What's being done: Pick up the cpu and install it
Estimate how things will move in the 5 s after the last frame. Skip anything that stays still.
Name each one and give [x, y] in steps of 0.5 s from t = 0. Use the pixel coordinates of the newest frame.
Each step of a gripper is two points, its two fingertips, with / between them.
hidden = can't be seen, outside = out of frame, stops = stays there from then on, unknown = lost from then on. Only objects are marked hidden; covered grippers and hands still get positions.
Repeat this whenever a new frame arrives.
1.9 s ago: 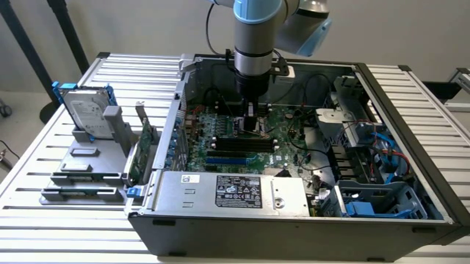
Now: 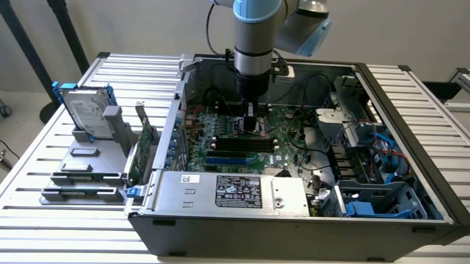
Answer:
gripper: [249, 135]/[249, 121] [249, 135]/[248, 121] [249, 135]/[248, 121] [248, 135]/[248, 121] [248, 135]/[248, 121] [248, 135]/[248, 120] [249, 133]/[248, 119] [249, 132]/[248, 117] [249, 130]/[248, 116] [249, 127]/[249, 116] [249, 123]/[248, 118]

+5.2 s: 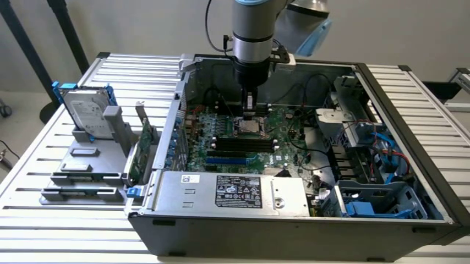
gripper: [248, 122]/[248, 119] [244, 119]/[244, 119] [238, 119]/[238, 118] [237, 119]/[237, 118] [237, 119]/[237, 118] [237, 119]/[237, 118] [239, 119]/[239, 118] [248, 119]/[248, 118] [257, 117]/[257, 117] [267, 113]/[267, 113] [277, 110]/[277, 110]

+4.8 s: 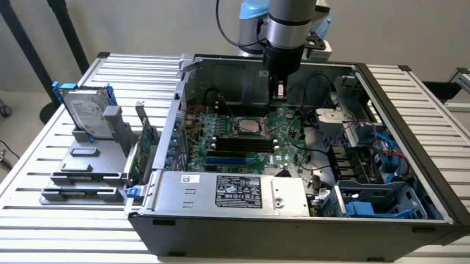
gripper: [273, 111]/[273, 111] [283, 109]/[283, 109] [291, 109]/[291, 109] [292, 111]/[292, 111] [294, 113]/[294, 113] [295, 115]/[295, 115] [294, 117]/[294, 117] [292, 118]/[292, 117] [289, 117]/[289, 117] [286, 117]/[286, 116] [282, 116]/[282, 116]

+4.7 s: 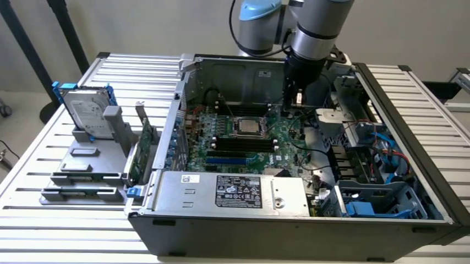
metal CPU socket retention frame: [272, 120] [269, 119] [266, 118] [263, 117] [255, 122] [250, 125] stops
gripper: [285, 116]/[285, 116] [280, 116]/[280, 116] [275, 116]/[275, 116] [270, 116]/[270, 116] [265, 116]/[265, 115] [259, 115]/[259, 115] [252, 115]/[252, 115] [244, 116]/[244, 116] [240, 118]/[240, 117] [239, 120]/[239, 120] [237, 123]/[237, 122]

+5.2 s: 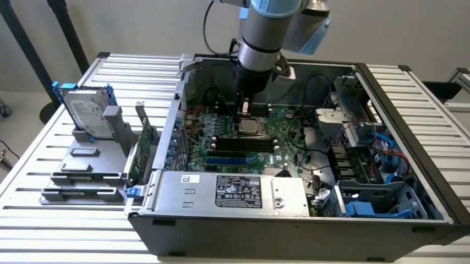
gripper: [237, 123]/[237, 123] [237, 123]/[237, 123] [236, 125]/[236, 125] [236, 127]/[236, 127] [235, 126]/[235, 125] [232, 122]/[232, 121] [227, 119]/[227, 119] [221, 118]/[221, 117] [218, 116]/[218, 116] stops

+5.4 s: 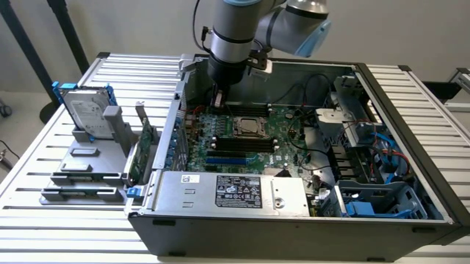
gripper: [218, 115]/[218, 114] [218, 112]/[218, 112] [217, 108]/[217, 108] [216, 104]/[216, 104] [216, 103]/[216, 103] [217, 102]/[217, 102] stops

